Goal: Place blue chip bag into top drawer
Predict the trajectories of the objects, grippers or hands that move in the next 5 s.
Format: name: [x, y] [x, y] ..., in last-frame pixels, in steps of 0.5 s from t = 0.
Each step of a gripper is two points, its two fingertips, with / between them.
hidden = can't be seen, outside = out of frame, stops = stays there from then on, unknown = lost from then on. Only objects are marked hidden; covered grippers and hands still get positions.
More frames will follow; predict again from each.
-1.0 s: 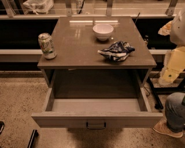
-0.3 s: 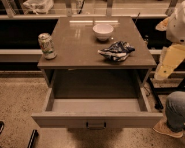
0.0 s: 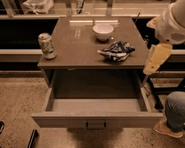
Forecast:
blue chip bag: [117, 51] [117, 51] [117, 51] [117, 51] [116, 51] [116, 51] [120, 49] [121, 58] [120, 77] [121, 84] [120, 84]
robot gripper with yellow fingers: [146, 72]/[148, 25] [132, 72]/[134, 28] [120, 72]/[122, 32] [116, 69]/[118, 34] [116, 64]/[118, 42] [120, 56]/[121, 46] [129, 49]/[129, 41] [133, 58]/[133, 50] [134, 77]/[132, 70] [132, 83]/[131, 77] [129, 84]/[129, 77]

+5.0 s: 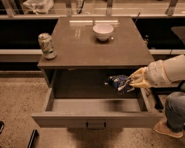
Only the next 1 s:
blue chip bag: [120, 84] [120, 81] [120, 80]
robot gripper with yellow fingers: [129, 84]/[129, 77] [127, 81]/[128, 75] [126, 80]/[127, 75]

